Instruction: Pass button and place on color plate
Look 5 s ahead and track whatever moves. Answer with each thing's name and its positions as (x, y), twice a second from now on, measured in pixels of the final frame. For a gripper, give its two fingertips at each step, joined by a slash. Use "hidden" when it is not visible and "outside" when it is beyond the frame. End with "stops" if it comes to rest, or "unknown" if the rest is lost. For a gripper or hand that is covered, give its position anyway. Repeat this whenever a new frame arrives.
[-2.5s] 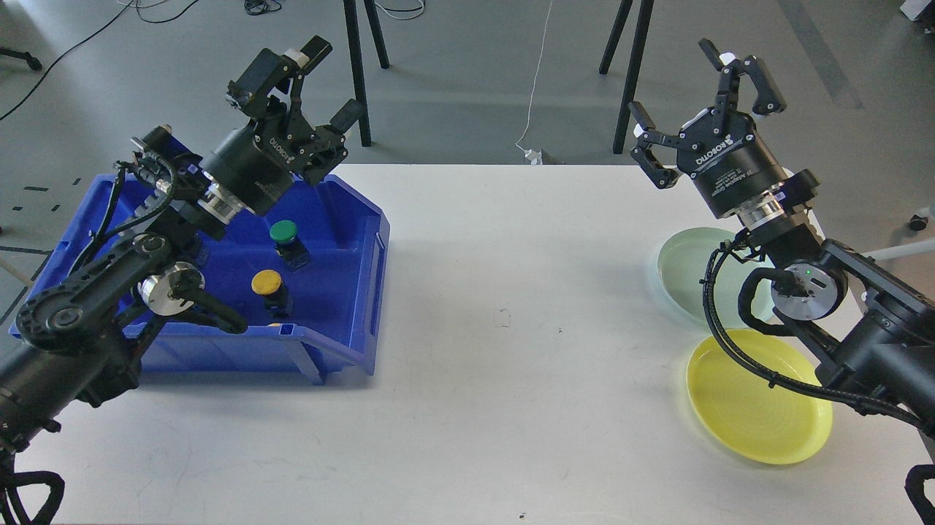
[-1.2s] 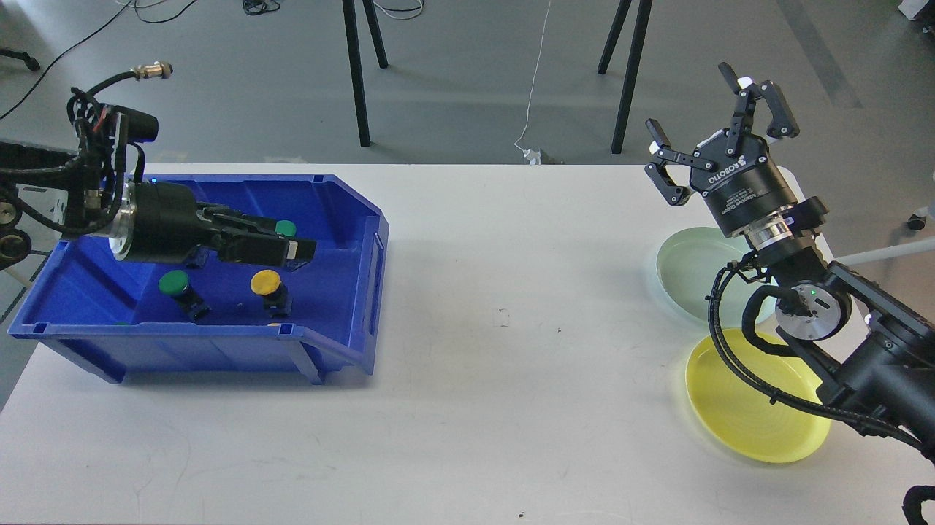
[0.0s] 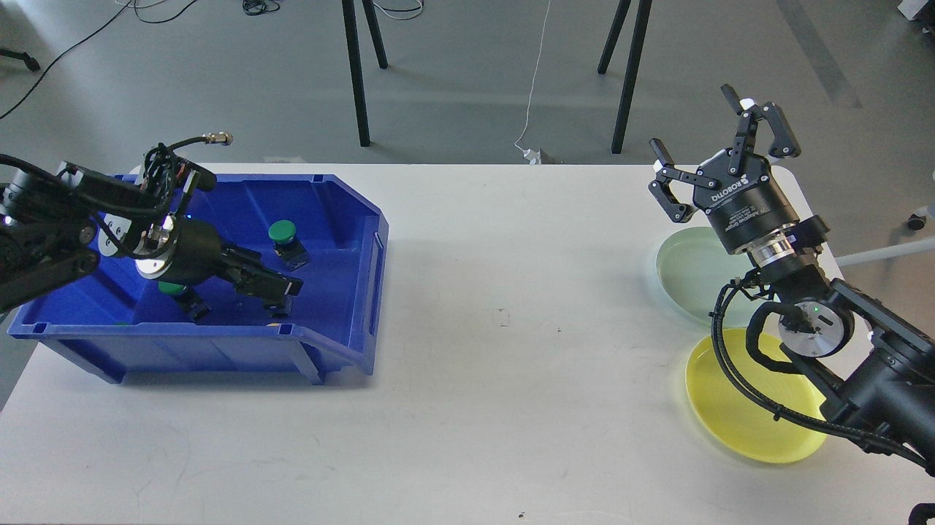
yellow push button: (272, 293) (272, 293) (274, 293) (280, 291) (329, 185) (498, 218) (541, 230) (539, 219) (538, 220) stops
robot's left gripper: (293, 291)/(253, 268) (292, 294)/(257, 275) (292, 300)/(261, 283) (280, 291)/(279, 290) (311, 175)/(310, 174) (525, 221)/(524, 222) (532, 222)/(531, 223) (528, 211)/(527, 212) (528, 211)/(527, 212) (527, 211)/(526, 212) (529, 207)/(520, 217)
robot's right gripper: (725, 88)/(658, 136) (734, 92)/(666, 139) (735, 96)/(668, 142) (739, 96)/(670, 142) (766, 76)/(692, 122) (753, 156)/(699, 210) (613, 205)/(579, 255) (575, 198)/(534, 247) (554, 183)/(520, 224) (530, 192)/(523, 200) (527, 195)/(527, 195)

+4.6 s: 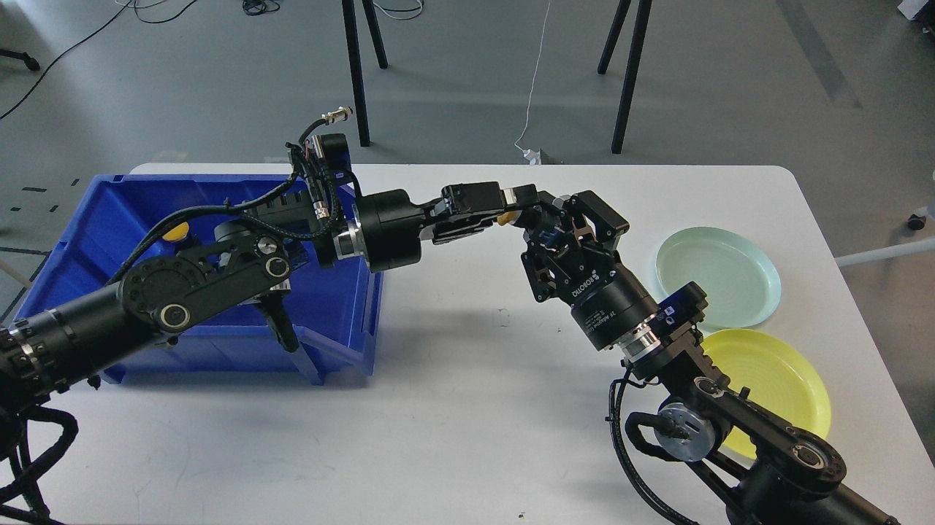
yellow push button: (535, 225) (533, 225) (567, 232) (749, 277) (813, 373) (807, 382) (771, 399) (763, 414) stops
robot's left gripper: (527, 211)/(526, 212) (529, 200)/(515, 215) (525, 188)/(507, 212) (521, 181)/(504, 209) (520, 181)/(503, 209) (519, 182)/(503, 210) (520, 182)/(503, 211) (445, 144)/(428, 174) (272, 248)/(232, 235) (184, 270)/(136, 249) (204, 288)/(158, 268)
robot's right gripper: (528, 194)/(526, 197) (528, 195)/(528, 195) (537, 194)/(537, 194) (750, 253)/(750, 253) (822, 347)/(816, 358) (821, 346)/(808, 368) (823, 343)/(807, 368) (859, 300)/(817, 341) (864, 227)/(798, 266) (863, 236)/(798, 274) (863, 237)/(798, 275)

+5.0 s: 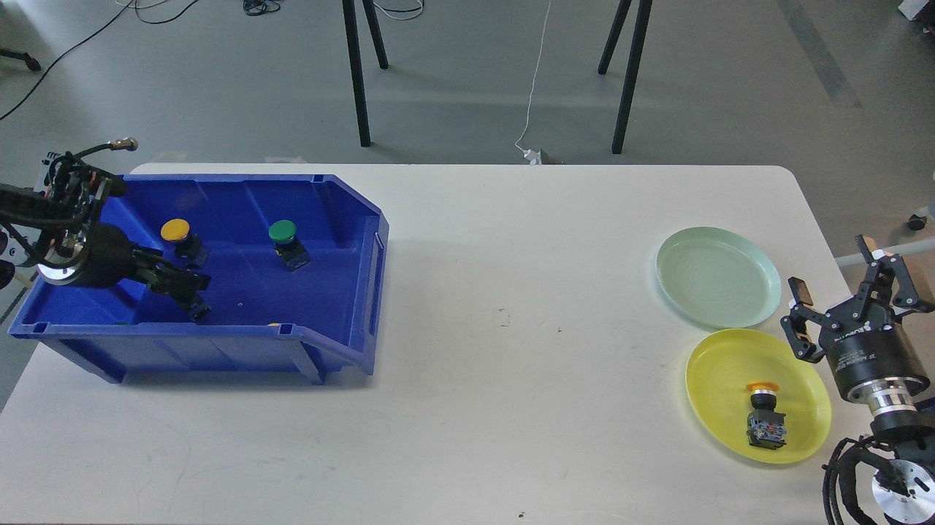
green push button: (184, 296) (184, 296) (186, 294) (203, 263) (313, 170) (520, 230) (538, 248) stops
robot's left gripper: (201, 285)/(155, 265) (202, 291)/(170, 278) (191, 289)/(182, 285) (186, 274)/(182, 272) (324, 113)/(320, 113) (528, 235)/(526, 238) stops
robot's right gripper: (863, 237)/(798, 275) (863, 237)/(798, 275) (863, 238)/(798, 276) (863, 240)/(798, 278) (865, 238)/(800, 276) (775, 210)/(736, 253) (582, 252)/(548, 299) (595, 237)/(546, 289) (578, 222)/(523, 273) (586, 213)/(531, 262) (551, 220)/(532, 238)

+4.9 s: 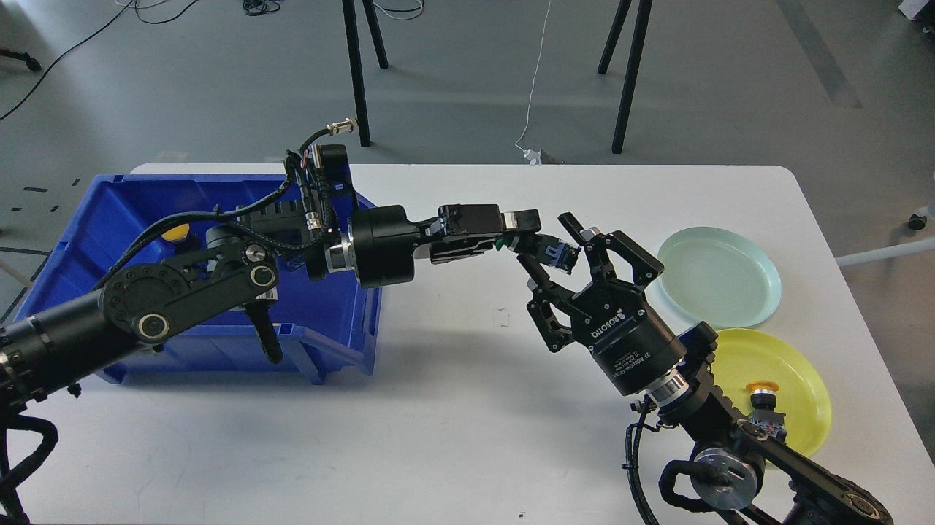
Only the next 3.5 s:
green push button: (538, 248) (541, 245) (561, 234) (656, 215) (785, 245) (757, 259) (719, 281) (704, 290)
robot's left gripper: (530, 236)/(528, 238) (530, 233)/(527, 236) (533, 222)/(514, 243) (531, 218)/(513, 240) (529, 216)/(512, 238) (530, 215)/(513, 238) (530, 216)/(513, 238) (368, 76)/(391, 136)
robot's right gripper: (557, 217)/(528, 244) (547, 226)/(547, 226) (547, 226)/(547, 226) (711, 193)/(711, 193) (801, 235)/(801, 238) (773, 228)/(776, 245) (772, 227)/(777, 254) (707, 112)/(660, 167)

